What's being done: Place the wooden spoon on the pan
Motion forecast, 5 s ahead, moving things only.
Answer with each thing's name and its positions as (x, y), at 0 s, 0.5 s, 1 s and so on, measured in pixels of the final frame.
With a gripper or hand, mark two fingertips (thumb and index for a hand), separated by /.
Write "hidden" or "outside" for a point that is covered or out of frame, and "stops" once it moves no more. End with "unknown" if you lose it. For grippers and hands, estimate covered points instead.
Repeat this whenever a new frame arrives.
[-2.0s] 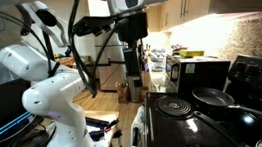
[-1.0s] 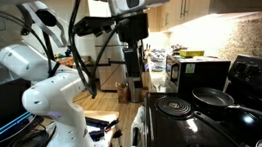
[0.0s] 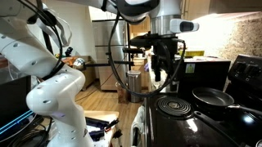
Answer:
human hand: (5, 60)/(7, 64) outside (7, 62)/(10, 66) (4, 63)/(7, 66) outside (3, 64)/(6, 67) (5, 65)/(9, 68) (1, 65)/(3, 69) outside outside outside
gripper: (172, 91)/(159, 82) (174, 91)/(158, 82) (176, 88)/(159, 83) (172, 89)/(157, 85) (172, 89)/(157, 86) (169, 87)/(156, 85) (168, 87)/(157, 85) (167, 87)/(156, 85) (163, 87)/(152, 85) (158, 89)/(148, 87) (159, 91)/(149, 90)

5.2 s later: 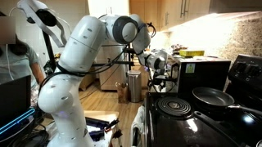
wooden spoon: (157, 87) (157, 87) (157, 87) (157, 87) (157, 88) (158, 87) (155, 86) (148, 86) (142, 85) (141, 85) (153, 87)
gripper: (160, 91)/(150, 90) (159, 92)/(151, 92) (160, 93)/(150, 92) (159, 93)/(153, 93) (158, 93)/(155, 93) (159, 92)/(156, 91) (157, 85)/(154, 85) (146, 88)/(143, 87) (142, 88)/(139, 86) (141, 88)/(138, 86) (152, 91)/(148, 90)

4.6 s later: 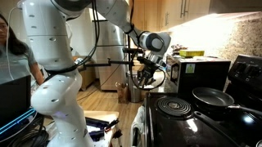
wooden spoon: (141, 85) (157, 88) (171, 88) (177, 87) (190, 86) (201, 85) (205, 86) (208, 88) (210, 94) (211, 98) (211, 98)
gripper: (142, 89)/(139, 87) (155, 90)/(151, 89) (168, 88)/(164, 89) (172, 87)/(168, 87) (187, 85)/(182, 85) (205, 90)/(199, 90) (211, 87)/(205, 87) (213, 90)/(206, 90) (215, 96)/(208, 96) (215, 99)/(209, 99) (219, 97)/(213, 97)

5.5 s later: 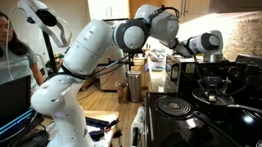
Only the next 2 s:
gripper: (216, 100)/(210, 99) (213, 102)/(204, 101) (218, 101)/(200, 98) (224, 82)/(203, 83) (218, 90)/(198, 89)

